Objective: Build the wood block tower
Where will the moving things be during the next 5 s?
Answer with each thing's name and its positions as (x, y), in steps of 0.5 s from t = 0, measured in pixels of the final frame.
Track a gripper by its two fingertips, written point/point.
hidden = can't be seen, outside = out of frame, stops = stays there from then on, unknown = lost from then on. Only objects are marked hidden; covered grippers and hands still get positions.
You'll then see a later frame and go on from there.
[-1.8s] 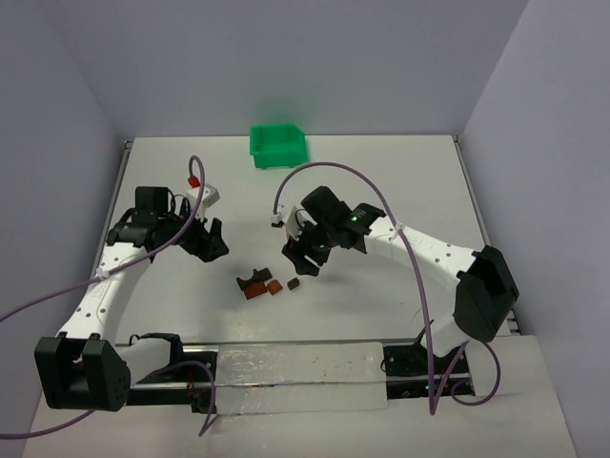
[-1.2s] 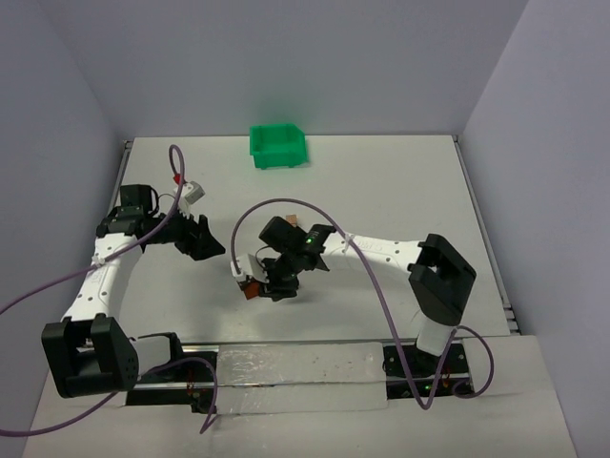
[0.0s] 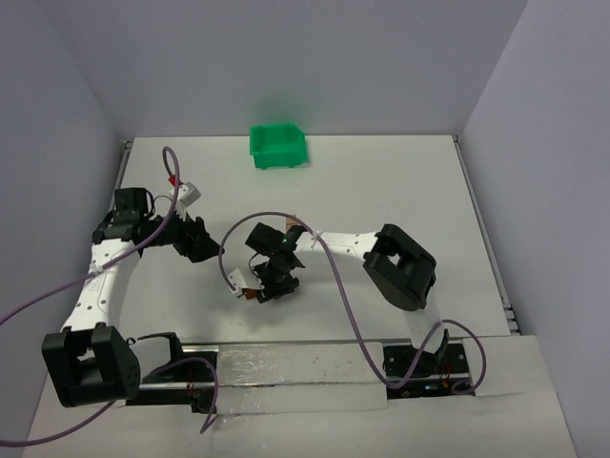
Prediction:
left gripper: (224, 251)/(200, 218) (222, 249)/(198, 216) (212, 214)/(185, 185) (206, 205)/(179, 177) (202, 200)/(175, 172) stops
right gripper: (265, 299)/(287, 285) (270, 290)/(282, 280) (285, 230)/(295, 225) (291, 218)/(305, 215) (291, 211)/(306, 210) (286, 213)/(301, 212) (284, 216)/(299, 215) (284, 219)/(299, 218) (284, 219)/(299, 218) (282, 219)/(301, 218) (275, 221)/(306, 217)

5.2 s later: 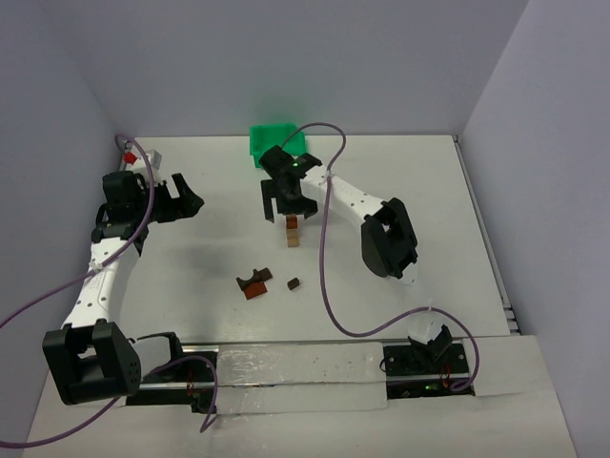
dark brown arch block: (249, 281) (249, 281) (249, 281) (249, 281) (249, 280) (250, 279) (250, 279) (248, 275) (249, 252) (256, 225) (264, 227)
left gripper: (204, 202)/(177, 174) (221, 237)/(211, 214) (238, 277)/(251, 262) (244, 285)/(265, 267) (244, 285)/(267, 275) (247, 284)/(261, 276) (246, 285)/(258, 277) (244, 283)/(256, 274) (247, 259)/(254, 251) (259, 229)/(258, 222) (266, 229)/(266, 223)
right gripper: (271, 221)/(309, 217) (287, 210)/(321, 205) (313, 198)/(341, 195) (319, 195)/(347, 192) (319, 195)/(347, 192) (319, 195)/(347, 192) (319, 196)/(347, 192) (319, 198)/(347, 194) (316, 202)/(342, 206) (298, 218)/(323, 230) (270, 244)/(298, 250)

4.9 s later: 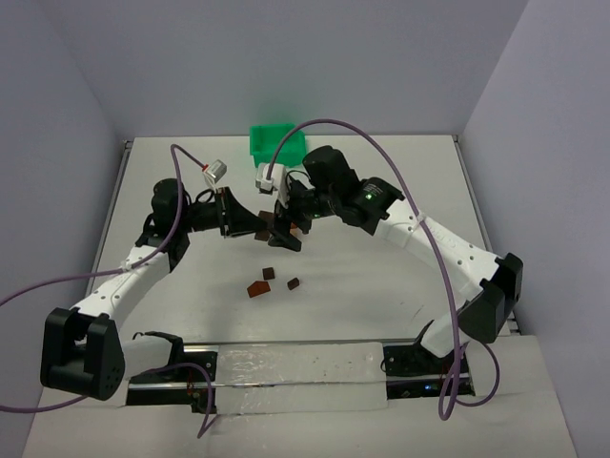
dark brown arch block: (264, 226) (263, 228) (263, 227) (264, 228) (264, 228) (271, 221) (300, 215) (297, 210) (296, 211) (295, 215) (288, 212)
left gripper: (267, 228)/(266, 222) (264, 231)/(264, 225) (264, 230)/(264, 224) (265, 230)/(265, 224) (265, 230)/(265, 224) (257, 228)/(260, 217) (223, 204)/(219, 197) (217, 204)/(192, 175) (220, 203)/(192, 167) (227, 201)/(206, 165) (228, 200)/(207, 165)
right gripper: (271, 243)/(298, 250) (265, 247)/(295, 251) (263, 242)/(293, 247) (260, 236)/(289, 246) (260, 234)/(287, 245) (265, 230)/(292, 239) (294, 215)/(310, 226) (291, 209)/(306, 220) (289, 209)/(304, 221) (288, 212)/(303, 224) (282, 206)/(297, 219)

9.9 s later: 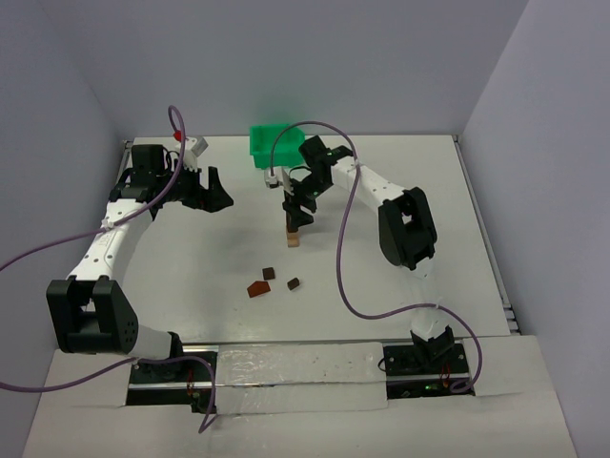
left gripper: (234, 202)/(213, 167) (234, 202)/(213, 167) (234, 202)/(213, 167) (234, 202)/(213, 167) (234, 202)/(213, 167) (234, 202)/(213, 167) (234, 202)/(213, 167) (234, 202)/(213, 167) (234, 202)/(213, 167) (231, 210)/(216, 177) (245, 258)/(248, 232)
right gripper: (285, 208)/(298, 225) (285, 208)/(297, 226) (285, 208)/(297, 226) (285, 208)/(297, 226) (285, 208)/(297, 226) (285, 206)/(296, 230) (285, 206)/(295, 231) (287, 206)/(298, 232) (290, 205)/(303, 232) (303, 213)/(318, 232) (330, 223)/(354, 241)

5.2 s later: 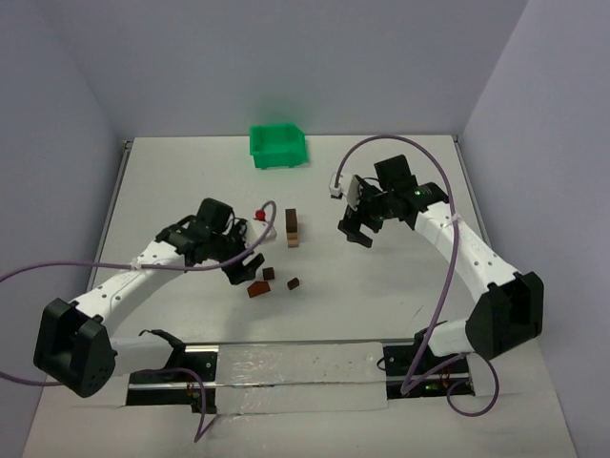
dark brown cube: (268, 273) hidden (270, 273) (270, 273) (270, 274) (270, 272) (270, 263) hidden hidden hidden (283, 211)
left gripper: (252, 278)/(262, 256) (263, 285)/(281, 274) (267, 277)/(288, 265) (267, 277)/(287, 265) (267, 278)/(281, 270) (267, 276)/(280, 268) (266, 268)/(280, 258) (272, 216)/(284, 212) (275, 199)/(287, 198) (275, 208)/(289, 207) (275, 213)/(291, 212)
right gripper: (340, 226)/(368, 245) (344, 235)/(369, 260) (345, 233)/(370, 259) (345, 233)/(371, 258) (345, 233)/(371, 258) (345, 233)/(371, 258) (345, 233)/(371, 258) (344, 227)/(367, 255) stops

